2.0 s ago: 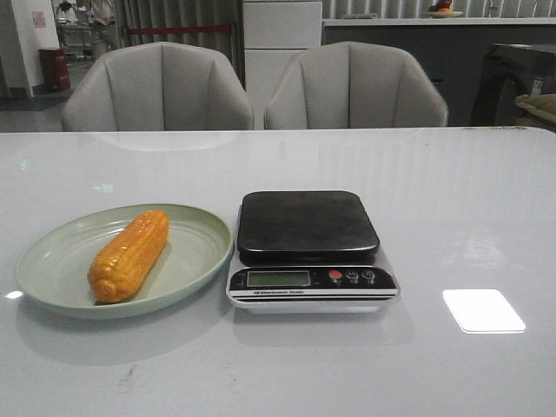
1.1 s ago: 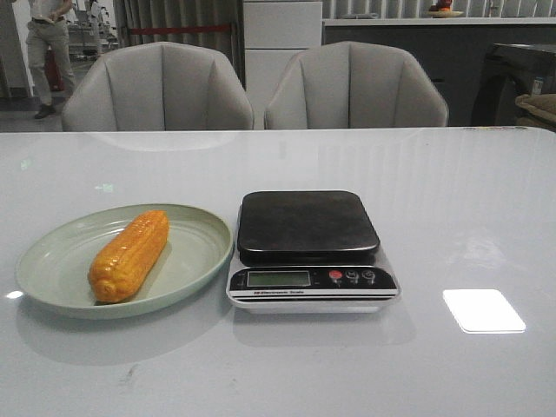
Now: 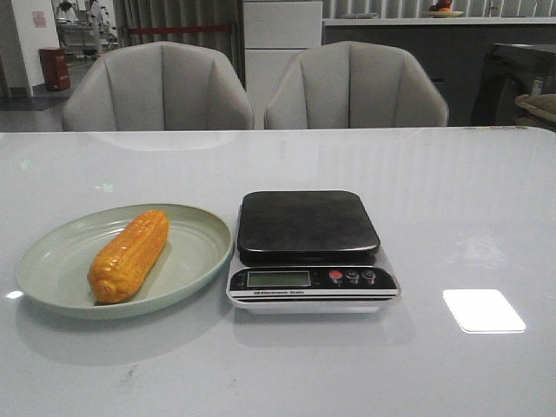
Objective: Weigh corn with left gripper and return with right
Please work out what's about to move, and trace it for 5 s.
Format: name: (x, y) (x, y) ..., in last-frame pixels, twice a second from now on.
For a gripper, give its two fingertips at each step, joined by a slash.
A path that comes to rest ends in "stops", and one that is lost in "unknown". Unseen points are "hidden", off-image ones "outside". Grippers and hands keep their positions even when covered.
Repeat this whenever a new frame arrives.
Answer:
orange corn cob: (129, 256) (129, 256) (129, 256) (129, 256) (129, 256) (152, 245) (255, 183) (312, 214) stops
robot's left gripper: outside outside outside (10, 208)/(73, 215) (87, 261)/(144, 265) (143, 280)/(174, 284) (256, 218)/(287, 217) (313, 243)/(354, 242) (301, 221)/(351, 220) (247, 113)/(303, 106) (29, 63)/(84, 49)

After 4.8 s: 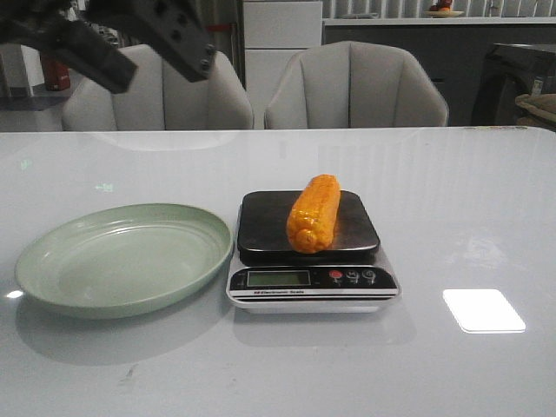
orange corn cob: (314, 214) (314, 214) (314, 214) (314, 214) (314, 214) (314, 214) (314, 214) (314, 214) (278, 194) (176, 165) (143, 225)
robot's left gripper: (155, 98)/(214, 89) outside outside stops
robot's right gripper: outside outside outside outside outside outside (336, 90)/(409, 111) (295, 170)/(363, 185) (282, 240)/(343, 248) (148, 189)/(198, 199) (96, 267)/(157, 277)

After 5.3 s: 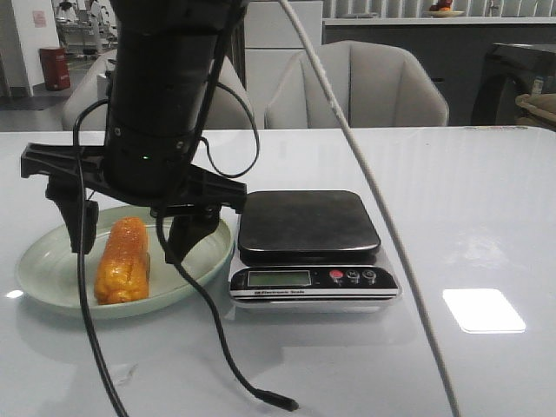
robot's right gripper: (91, 260)/(162, 271) (207, 142)/(279, 146) (371, 106)/(446, 112) (535, 79)/outside outside outside outside stops

